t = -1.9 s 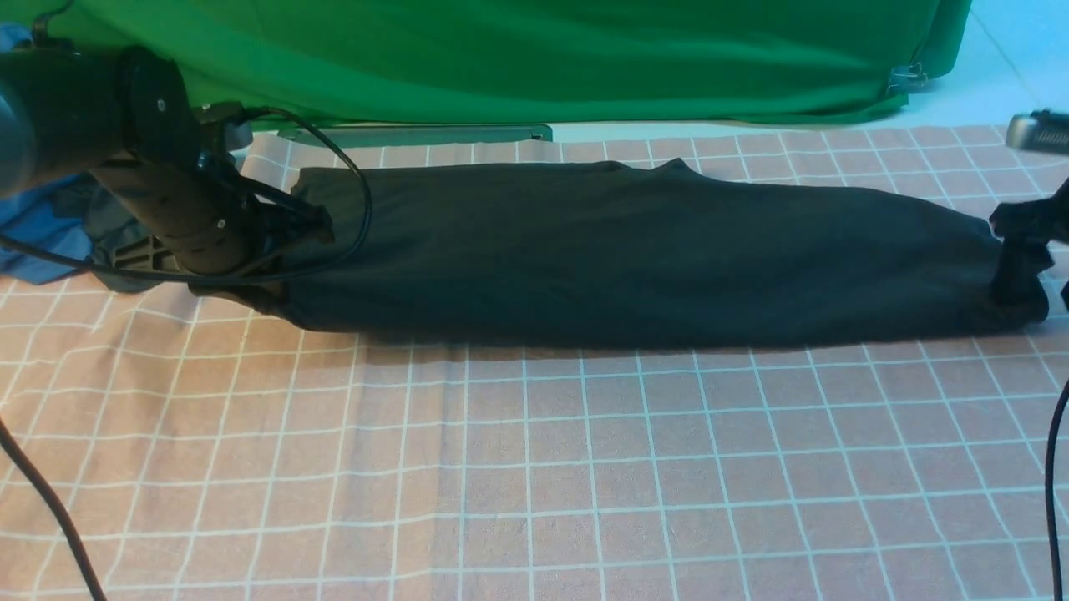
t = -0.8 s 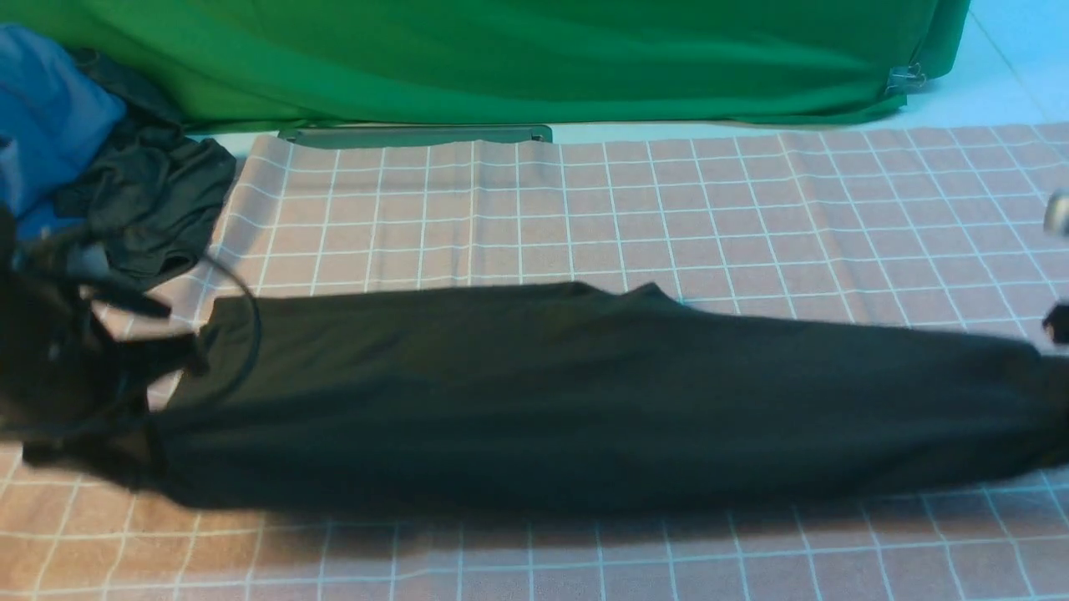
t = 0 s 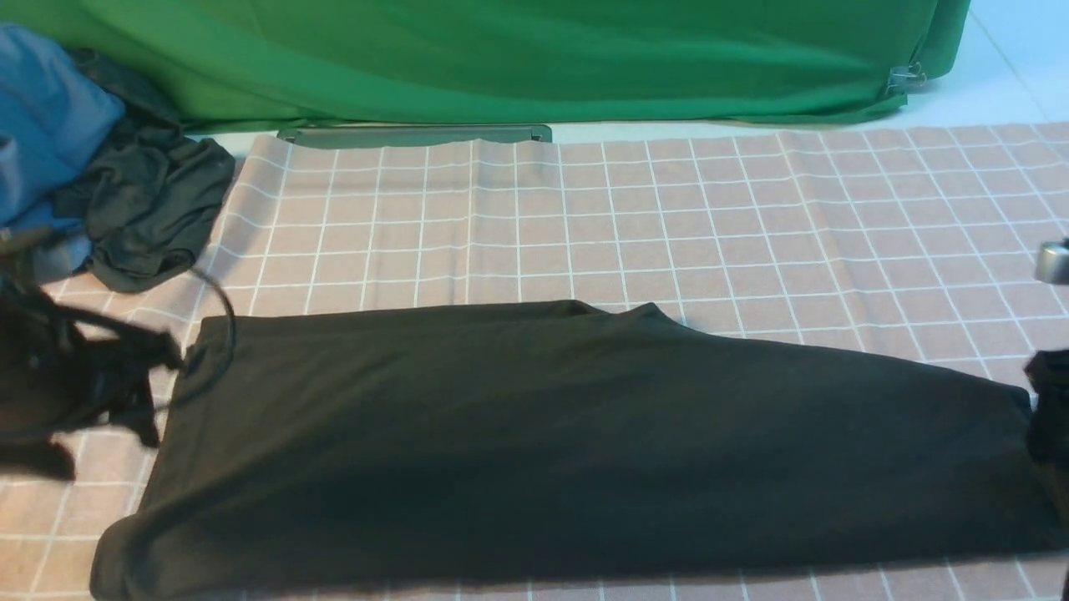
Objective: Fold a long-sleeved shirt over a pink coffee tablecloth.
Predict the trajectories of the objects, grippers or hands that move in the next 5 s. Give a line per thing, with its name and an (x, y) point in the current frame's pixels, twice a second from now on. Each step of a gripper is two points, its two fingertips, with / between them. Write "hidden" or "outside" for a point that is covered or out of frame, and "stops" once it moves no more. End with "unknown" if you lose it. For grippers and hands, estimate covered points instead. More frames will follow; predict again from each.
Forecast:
dark long-sleeved shirt: (565, 447) (565, 447) (585, 446) (601, 444) (504, 441) (448, 451) (441, 452) stops
robot's left gripper: (65, 466)/(140, 441) (89, 321)/(91, 320) (18, 329)/(21, 328) (18, 332)/(20, 331) (46, 317)/(49, 316) (47, 317)/(49, 316) (47, 317)/(49, 316) (56, 346)/(59, 345) (58, 339)/(60, 338) (106, 347)/(108, 346) (310, 418)/(312, 417)
robot's right gripper: (1039, 452)/outside (986, 456)/outside outside (972, 306)/(982, 306) (556, 252)/(567, 251) (303, 375)/(314, 375) (212, 386)/(263, 392) (393, 331)/(398, 330) (333, 539)/(338, 536) (404, 371)/(409, 368) (621, 379)/(625, 377)

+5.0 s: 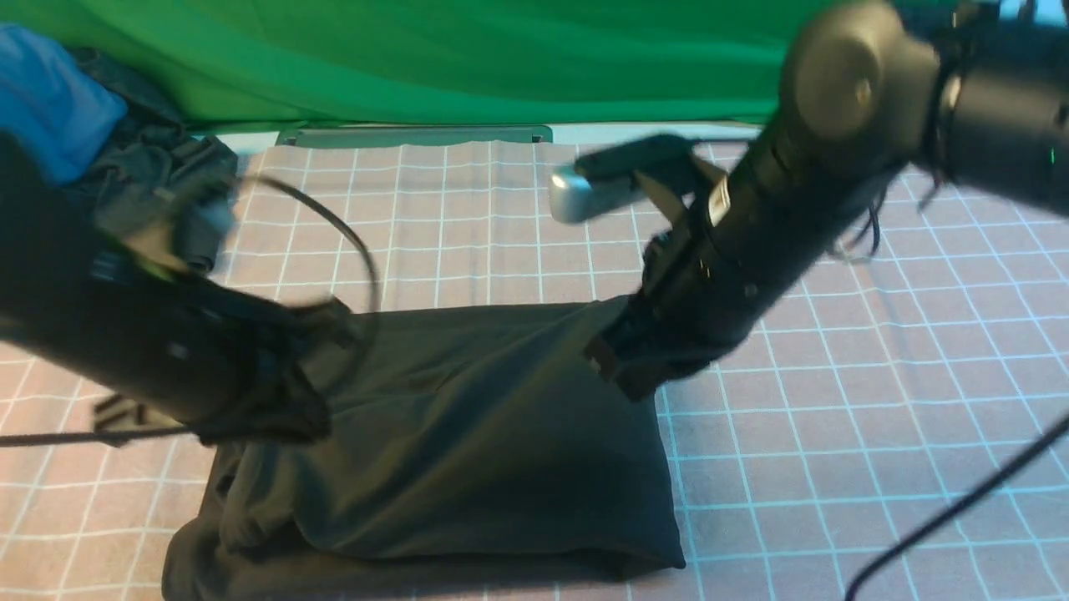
dark long-sleeved shirt: (439, 452) (432, 453) (428, 454) (428, 454) (428, 454) (424, 453) (418, 451) (417, 451) (421, 453) stops
robot's left gripper: (310, 418)/(312, 417) (268, 571)/(270, 571) (228, 443)/(230, 442) (192, 456)/(224, 446) (192, 481)/(259, 467) (216, 466)/(228, 464) (189, 385)/(202, 383) (175, 373)/(208, 366) (286, 369)/(287, 368) (278, 471)/(280, 470) (184, 347)/(186, 346)
robot's right gripper: (621, 379)/(625, 377) (614, 454)/(618, 453) (612, 452)/(616, 450) (610, 452)/(614, 451) (609, 453)/(613, 451) (608, 450)/(612, 448) (603, 439)/(607, 438) (609, 450)/(613, 448) (575, 485)/(580, 483) (613, 547)/(618, 545) (786, 234)/(791, 230)

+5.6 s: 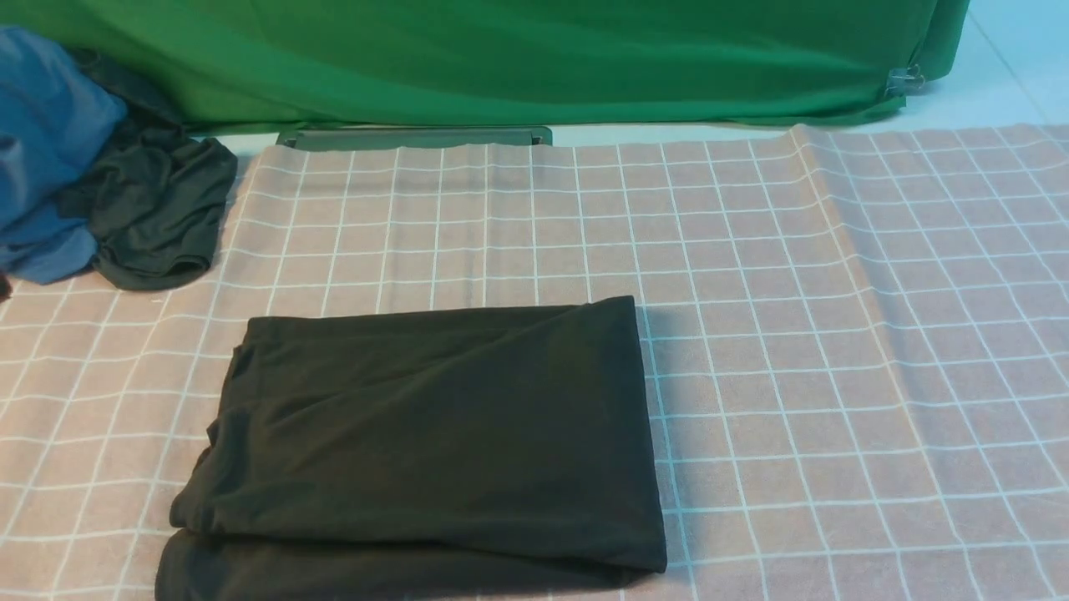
robot's left gripper: outside (47, 320)/(49, 319) (225, 356)/(227, 355) outside outside outside (56, 489)/(58, 489) (51, 517)/(53, 517) stops

